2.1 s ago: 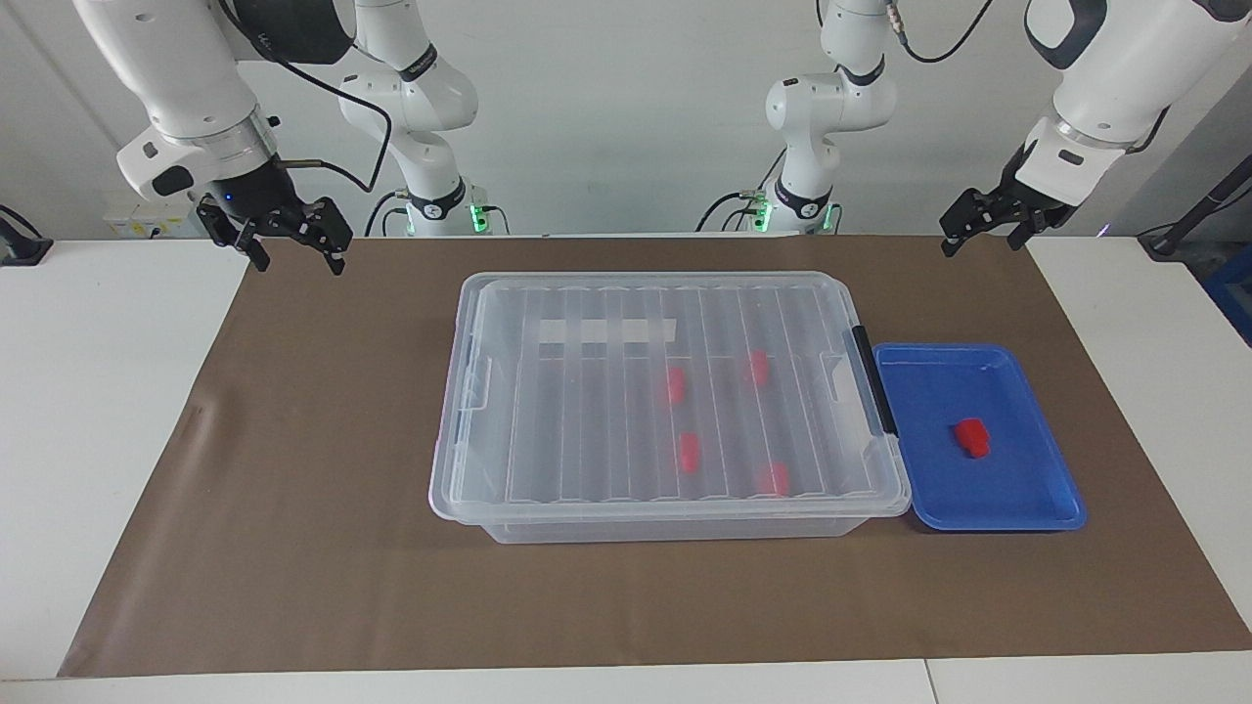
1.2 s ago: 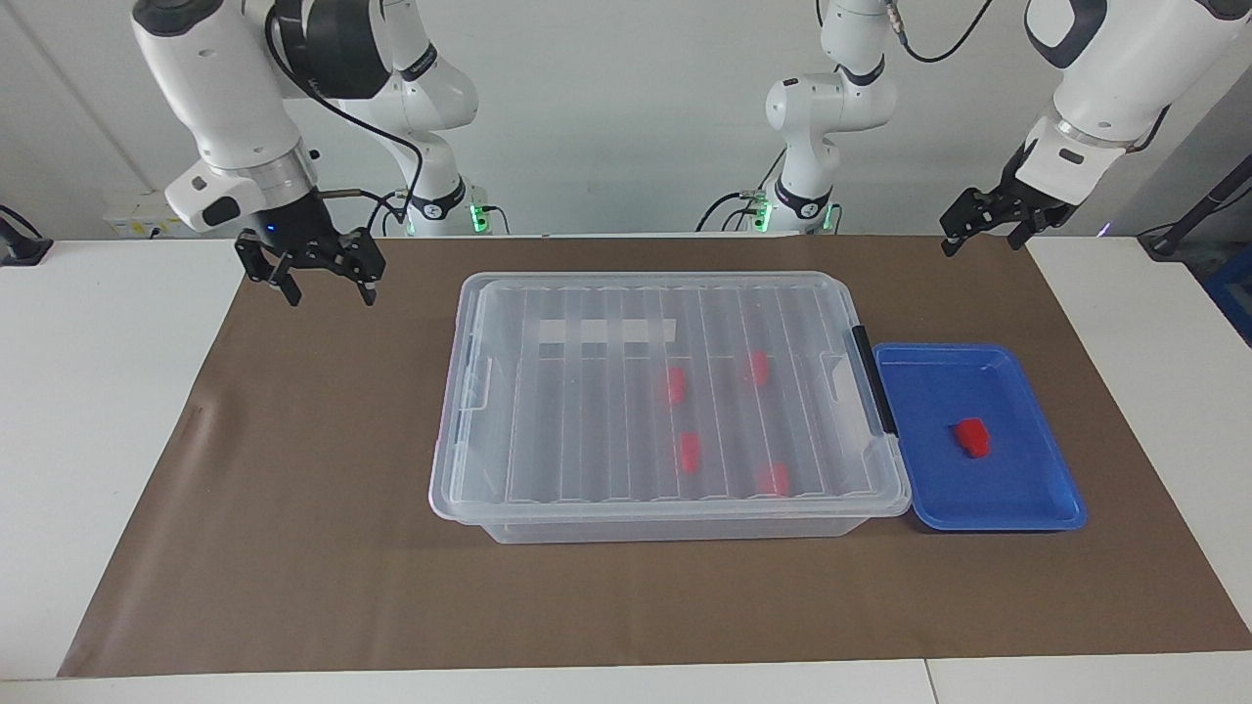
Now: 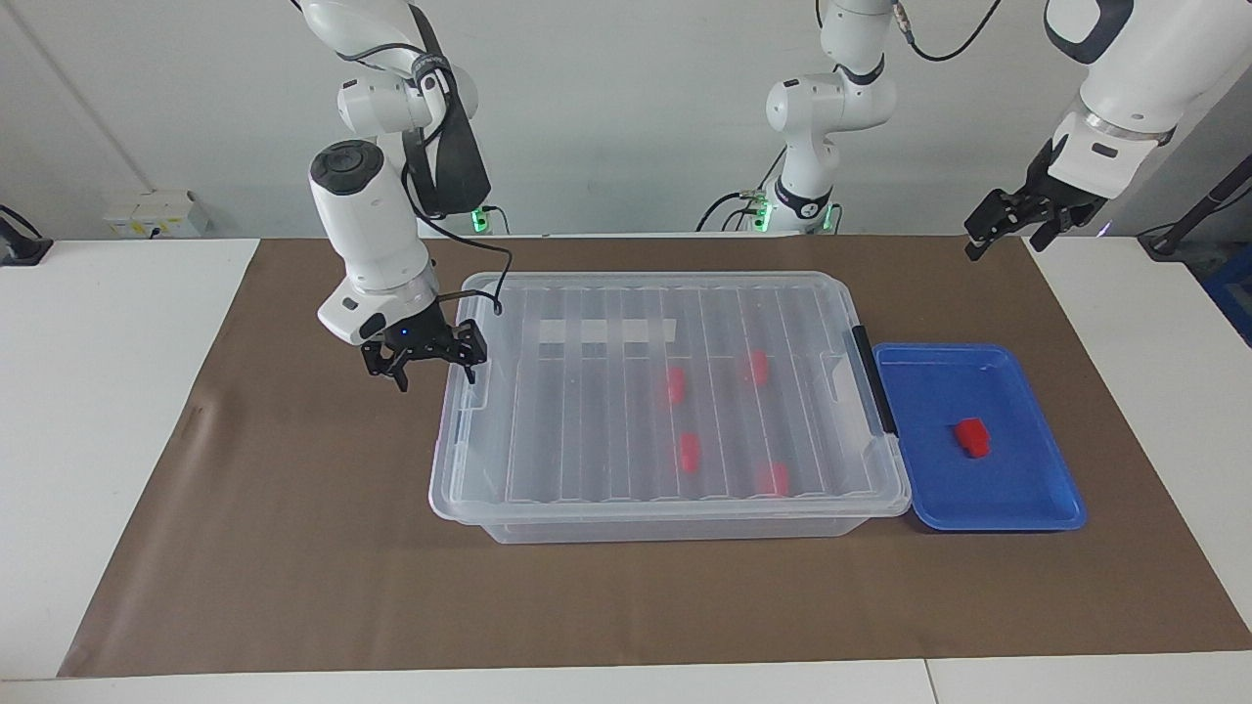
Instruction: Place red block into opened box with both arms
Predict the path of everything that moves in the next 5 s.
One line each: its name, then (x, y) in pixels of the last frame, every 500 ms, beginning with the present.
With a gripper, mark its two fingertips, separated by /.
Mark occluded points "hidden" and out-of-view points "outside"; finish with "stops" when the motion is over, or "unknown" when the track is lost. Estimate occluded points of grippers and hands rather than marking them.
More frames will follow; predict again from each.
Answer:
clear plastic lid: (665, 391) (646, 391) (607, 391) (582, 391) (554, 391) (538, 389) (526, 387) (520, 387) stops
red block: (972, 438) (972, 438) (972, 438) (972, 438) (972, 438) (972, 438) (972, 438) (974, 440) (977, 439) (990, 429) (964, 389)
robot's left gripper: (978, 254)/(1038, 245) (982, 257)/(1043, 248) (994, 277)/(1054, 267) (1001, 356)/(1056, 343) (980, 416)/(1030, 404) (977, 443)/(1026, 433) (956, 446)/(1006, 441) (963, 448)/(990, 446) (967, 449)/(985, 447) (984, 439)/(1003, 436) (949, 381)/(969, 375)
robot's right gripper: (407, 387)/(469, 380) (383, 390)/(445, 385) (347, 391)/(410, 390) (319, 391)/(381, 391) (297, 386)/(360, 388) (281, 383)/(344, 384) (272, 381)/(335, 382) (266, 378)/(329, 379) (259, 373)/(322, 374) (253, 364)/(319, 364) (236, 303)/(307, 304)

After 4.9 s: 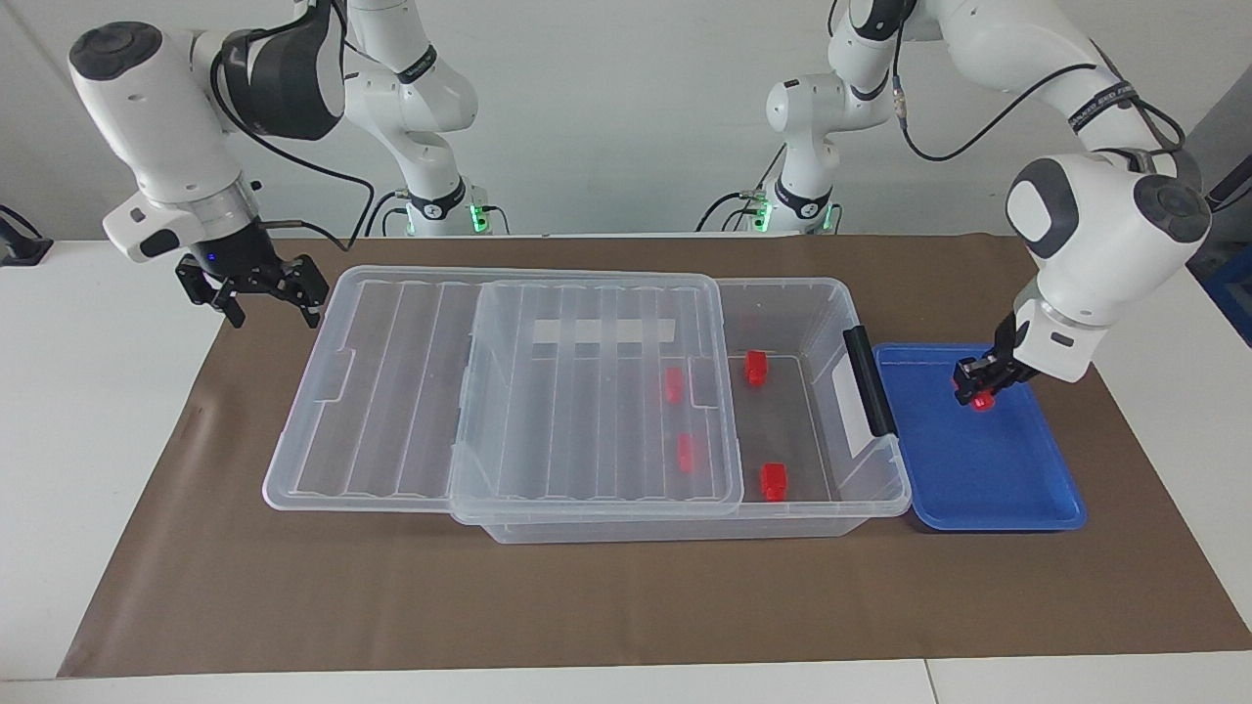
red block: (980, 395) (903, 367) (837, 374) (809, 405) (780, 426) stops
robot's left gripper: (964, 397)/(984, 392) (888, 364)/(907, 356) (821, 381)/(840, 372) (794, 416)/(812, 408) (769, 434)/(787, 428) (770, 445)/(788, 439) (773, 447)/(790, 441) (767, 449)/(807, 435) (767, 442)/(815, 424) (774, 416)/(823, 396) (782, 390)/(831, 367)
robot's right gripper: (242, 320)/(312, 321) (222, 260)/(295, 263) (236, 264)/(306, 268) stops

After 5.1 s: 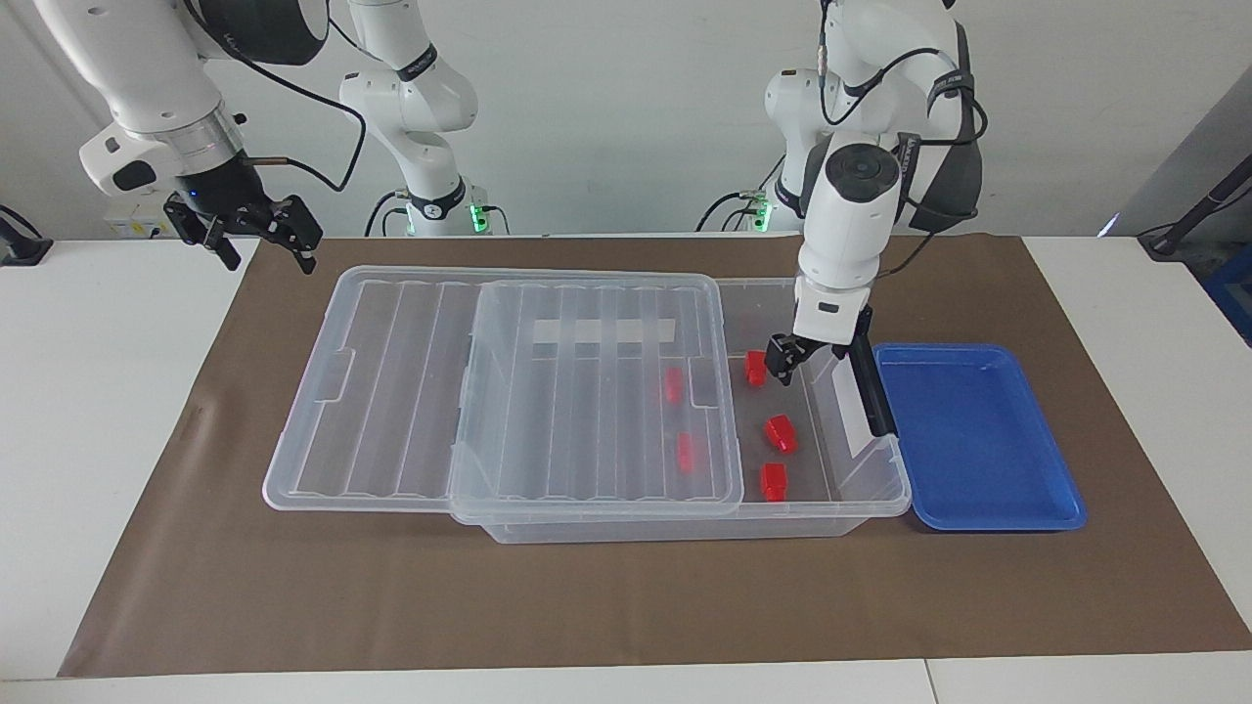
clear plastic lid: (513, 387) (513, 387) (513, 387) (513, 387) (513, 387) (528, 387) (576, 389) (613, 389) (641, 389) (653, 389) (661, 389)
robot's left gripper: (788, 381)/(837, 357) (848, 344)/(902, 318) (979, 271)/(1039, 253) (979, 258)/(1039, 240) (951, 248)/(1008, 235) stops
robot's right gripper: (238, 265)/(308, 269) (230, 269)/(301, 273) (215, 324)/(263, 325) (250, 391)/(251, 391) (281, 406)/(281, 406) (310, 408)/(310, 408) (358, 408)/(358, 408) (399, 411)/(400, 411) (423, 410)/(423, 410) (434, 409)/(435, 409) (440, 408)/(440, 408)

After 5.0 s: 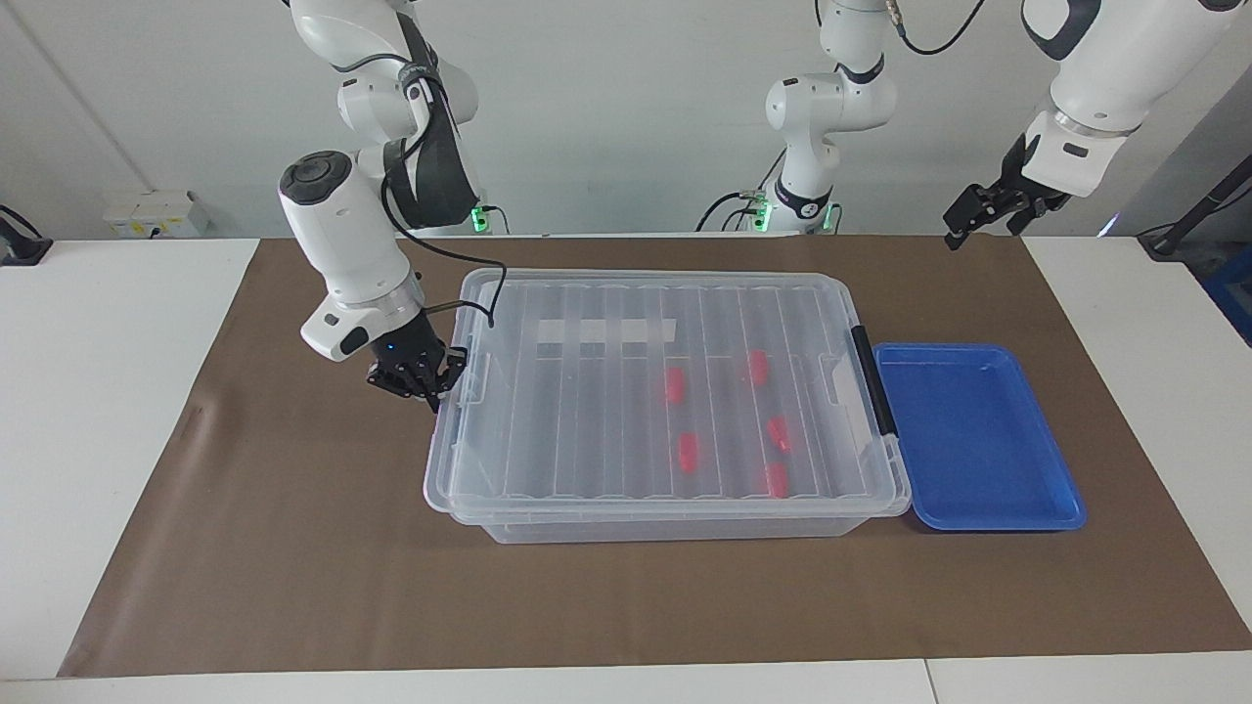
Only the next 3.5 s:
robot's right gripper: (440, 408)/(440, 408) (440, 408)/(441, 408) (443, 408)/(443, 408) (444, 408)/(444, 408) (424, 406)/(425, 406) (356, 358)/(389, 357) (278, 262)/(347, 266) (273, 257)/(344, 258)

